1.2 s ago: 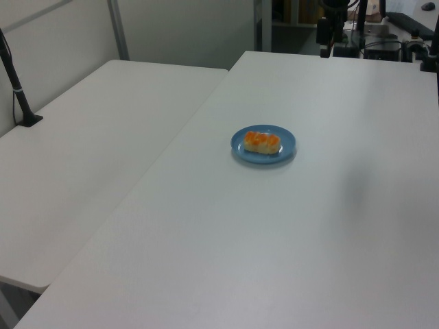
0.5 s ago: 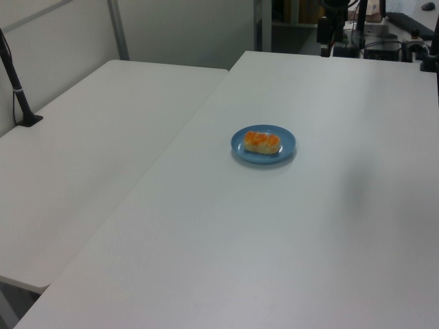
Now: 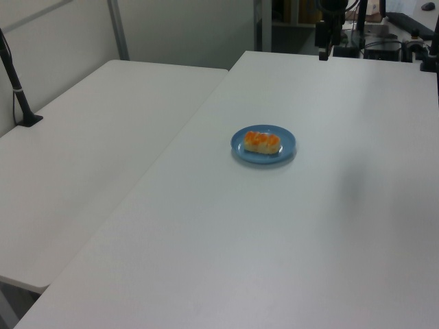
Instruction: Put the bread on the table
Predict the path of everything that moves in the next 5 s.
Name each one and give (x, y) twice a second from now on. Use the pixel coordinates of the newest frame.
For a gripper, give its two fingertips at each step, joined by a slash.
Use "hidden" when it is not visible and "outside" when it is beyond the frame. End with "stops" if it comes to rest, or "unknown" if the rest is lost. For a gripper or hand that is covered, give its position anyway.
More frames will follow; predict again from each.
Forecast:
orange-topped bread roll: (263, 143) (263, 143) (263, 143) (263, 143) (263, 143) (261, 136) (266, 116) (277, 111) (285, 108) stops
gripper: (336, 45)/(325, 60) (303, 68)/(291, 82) (280, 108)/(269, 123) (271, 127)/(259, 142) (272, 134)/(262, 149) (265, 141)/(260, 149) (270, 117)/(266, 124) (289, 101)/(286, 109) (288, 105)/(284, 118) (284, 88)/(277, 104) (292, 72)/(282, 89)

